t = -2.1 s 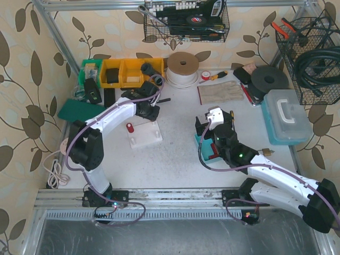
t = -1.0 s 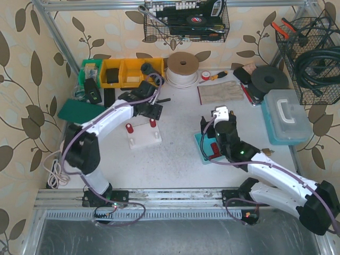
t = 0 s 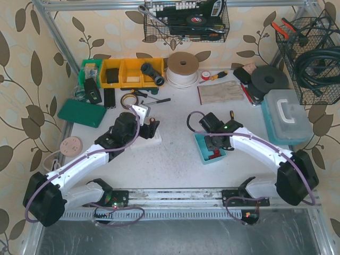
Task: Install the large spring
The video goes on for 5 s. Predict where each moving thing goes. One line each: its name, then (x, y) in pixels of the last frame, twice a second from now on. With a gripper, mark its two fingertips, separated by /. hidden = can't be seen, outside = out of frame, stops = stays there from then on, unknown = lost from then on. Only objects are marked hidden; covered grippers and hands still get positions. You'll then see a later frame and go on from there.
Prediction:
large red spring: (216, 149) (215, 148) (215, 148) (214, 147) (214, 142) hidden (183, 134) (175, 139) (173, 139) stops
robot's left gripper: (145, 117)/(159, 122) (143, 115)/(157, 121) (142, 116)/(156, 121) (141, 115)/(155, 121) (140, 115)/(155, 121) (144, 118)/(159, 123) (160, 122)/(167, 126) (170, 133)/(176, 138) (171, 135)/(177, 140) stops
robot's right gripper: (213, 144)/(217, 142) (211, 144)/(217, 143) (209, 145)/(216, 143) (210, 144)/(215, 143) (209, 138)/(214, 136) (202, 129)/(208, 126) (182, 137)/(186, 131) (173, 142)/(176, 136) (172, 142)/(175, 136) (172, 142)/(175, 135) (171, 143)/(176, 133)

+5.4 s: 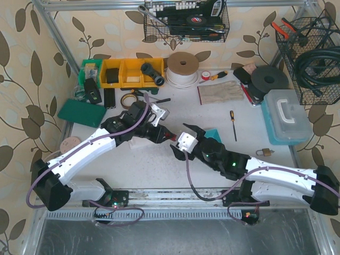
large red spring: (170, 137) hidden hidden hidden hidden (131, 137) (132, 138) (130, 142) stops
robot's left gripper: (168, 134)/(172, 136) (147, 128)/(152, 130) (131, 128)/(136, 129) (130, 131)/(136, 132) (129, 133)/(134, 134) (129, 133)/(135, 134) (130, 132)/(136, 133) (128, 139)/(133, 140) (129, 138)/(134, 139) (124, 137)/(137, 138) (130, 116)/(144, 117)
robot's right gripper: (171, 145)/(184, 125) (186, 123)/(206, 110) (198, 126)/(219, 118) (198, 125)/(218, 118) (198, 125)/(218, 118) (198, 125)/(218, 118) (198, 125)/(218, 118) (198, 125)/(218, 118) (198, 125)/(219, 118) (198, 125)/(218, 118) (204, 134)/(223, 130)

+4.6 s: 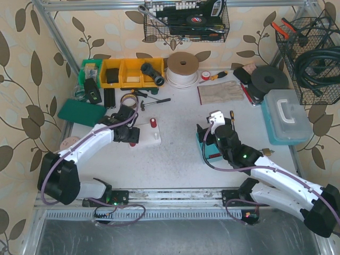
robot's left gripper: (124, 137)/(137, 138) (132, 116)/(146, 118) (130, 122)/(144, 124) (128, 121)/(143, 123) (126, 122)/(142, 124) (126, 122)/(141, 123) (126, 122)/(142, 124) (125, 123)/(142, 126) (130, 124)/(146, 127) (122, 132)/(139, 131) (124, 122)/(143, 123)
robot's right gripper: (198, 125)/(218, 118) (205, 136)/(223, 132) (208, 151)/(215, 150) (203, 153)/(214, 150) (204, 156)/(215, 154) (207, 147)/(211, 146) (207, 144)/(211, 143) (205, 133)/(211, 132) (207, 128)/(214, 127) (208, 142)/(215, 141) (208, 143)/(216, 142)

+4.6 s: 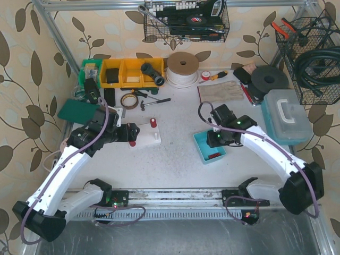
robot's left gripper: (121, 130)/(139, 130) (125, 122)/(144, 123) (130, 121)/(148, 122) (127, 119)/(146, 122) (124, 122)/(143, 126) stops
robot's right gripper: (207, 142)/(215, 141) (208, 143)/(216, 142) (209, 146)/(218, 145) (206, 144)/(211, 136) (212, 153)/(213, 142) (211, 158)/(210, 148) (209, 150)/(209, 140) (208, 145)/(212, 136) (206, 139)/(212, 137) (212, 147)/(220, 146) (210, 148)/(218, 147)

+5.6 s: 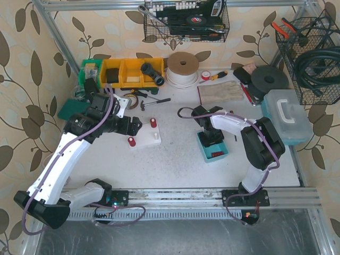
robot's left gripper: (122, 121)/(141, 125) (122, 120)/(141, 124) (126, 120)/(144, 121) (144, 124)/(157, 122) (133, 131)/(148, 131) (131, 132)/(146, 132) (129, 131)/(145, 133) (128, 131)/(145, 133) (129, 131)/(146, 134) stops
robot's right gripper: (208, 146)/(216, 143) (209, 150)/(219, 146) (210, 133)/(221, 132) (209, 137)/(216, 132) (211, 150)/(212, 141) (220, 158)/(219, 149) (217, 151)/(217, 144) (217, 149)/(217, 140) (217, 158)/(217, 148) (215, 147)/(216, 138) (210, 138)/(214, 128)

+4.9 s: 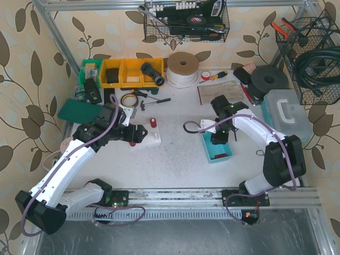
large red spring: (220, 156) (220, 156) (220, 156) (215, 152) (213, 151) (212, 151) (213, 151) (213, 152) (212, 153) (207, 152) (206, 152)
teal plastic tray: (217, 146) (217, 146) (217, 146) (212, 142) (206, 142) stops
robot's left gripper: (130, 130)/(147, 133) (149, 120)/(156, 120) (184, 121)/(190, 121) (192, 122)/(198, 122) (190, 135)/(195, 135) (190, 136)/(193, 135) (188, 138)/(191, 138) stops
robot's right gripper: (213, 144)/(215, 133) (215, 128)/(223, 127) (224, 138)/(231, 138) (217, 134)/(218, 134) (207, 132)/(211, 129) (207, 123)/(217, 124) (202, 137)/(211, 142) (207, 141)/(215, 146) (208, 147)/(217, 153) (206, 145)/(212, 150) (203, 135)/(212, 138)

